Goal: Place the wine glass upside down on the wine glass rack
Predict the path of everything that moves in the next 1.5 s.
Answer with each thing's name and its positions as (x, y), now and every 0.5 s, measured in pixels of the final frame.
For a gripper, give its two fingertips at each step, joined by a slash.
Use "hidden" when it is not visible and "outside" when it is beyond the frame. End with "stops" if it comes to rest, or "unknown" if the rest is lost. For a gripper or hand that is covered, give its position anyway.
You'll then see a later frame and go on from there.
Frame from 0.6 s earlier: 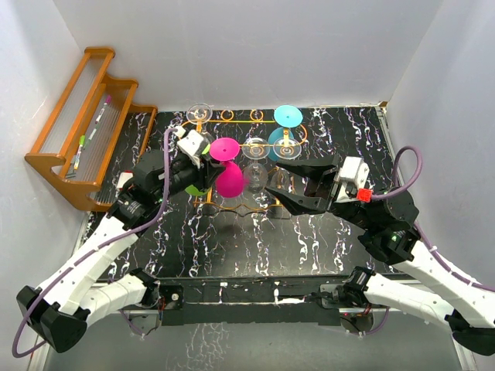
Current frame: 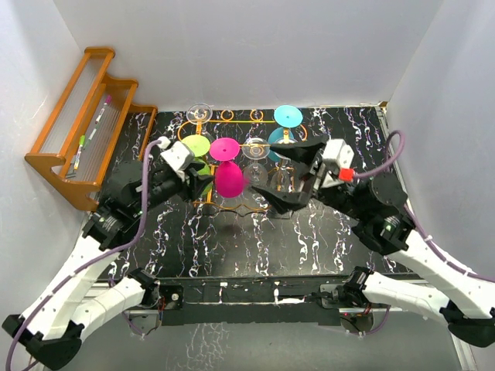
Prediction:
robot's left gripper: (205, 165)/(214, 175) (152, 91)/(187, 114) (140, 91)/(180, 103) (103, 79)/(147, 84)
robot's right gripper: (251, 183)/(268, 146) (251, 155)/(274, 122) (253, 151)/(279, 119) (256, 146)/(285, 117)

